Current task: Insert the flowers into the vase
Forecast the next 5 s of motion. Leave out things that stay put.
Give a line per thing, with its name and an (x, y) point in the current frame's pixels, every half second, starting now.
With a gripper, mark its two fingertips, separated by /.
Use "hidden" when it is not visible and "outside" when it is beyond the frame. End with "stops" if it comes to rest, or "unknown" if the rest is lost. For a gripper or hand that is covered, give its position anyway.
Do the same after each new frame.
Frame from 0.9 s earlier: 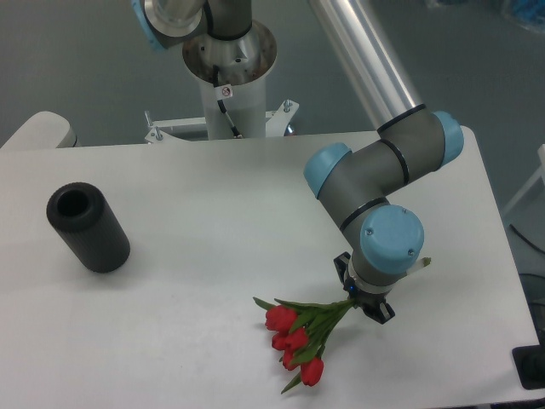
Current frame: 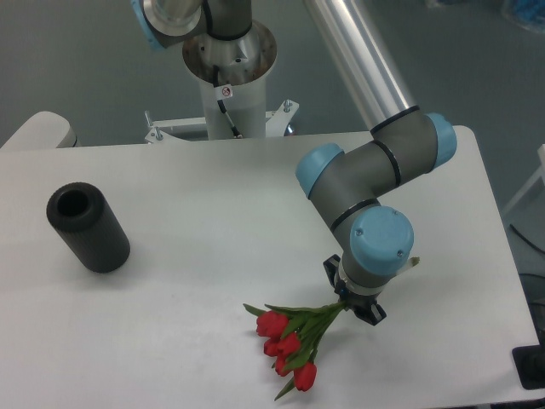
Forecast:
red tulip bouquet: (311, 331) (266, 327) (210, 322) (129, 299) (65, 249) (44, 185) (24, 152) (15, 145) (17, 154) (19, 172) (20, 187)
gripper: (346, 302)/(346, 302) (318, 300)/(318, 300) (260, 295)/(260, 295) (175, 297)/(175, 297) (109, 255)/(109, 255) (76, 205)/(76, 205) (45, 180)/(45, 180) (28, 172)/(27, 170) (31, 183)/(29, 178) (38, 200)/(34, 185) (47, 205)/(44, 183)

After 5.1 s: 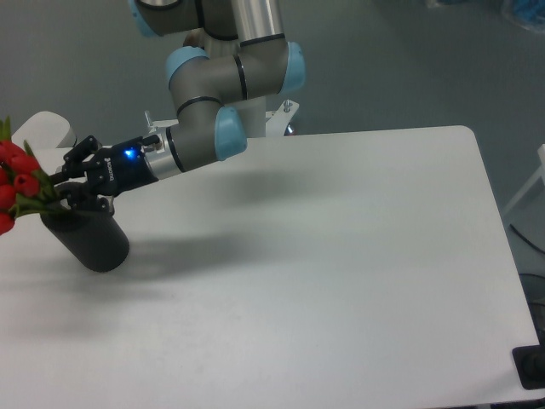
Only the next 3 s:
red tulip bouquet: (20, 188) (41, 185) stops
gripper: (47, 205)/(44, 183) (55, 210)/(51, 181) (104, 226)/(89, 180) (167, 238)/(141, 193) (288, 283)/(251, 246) (344, 292)/(307, 258) (366, 301)/(333, 264)

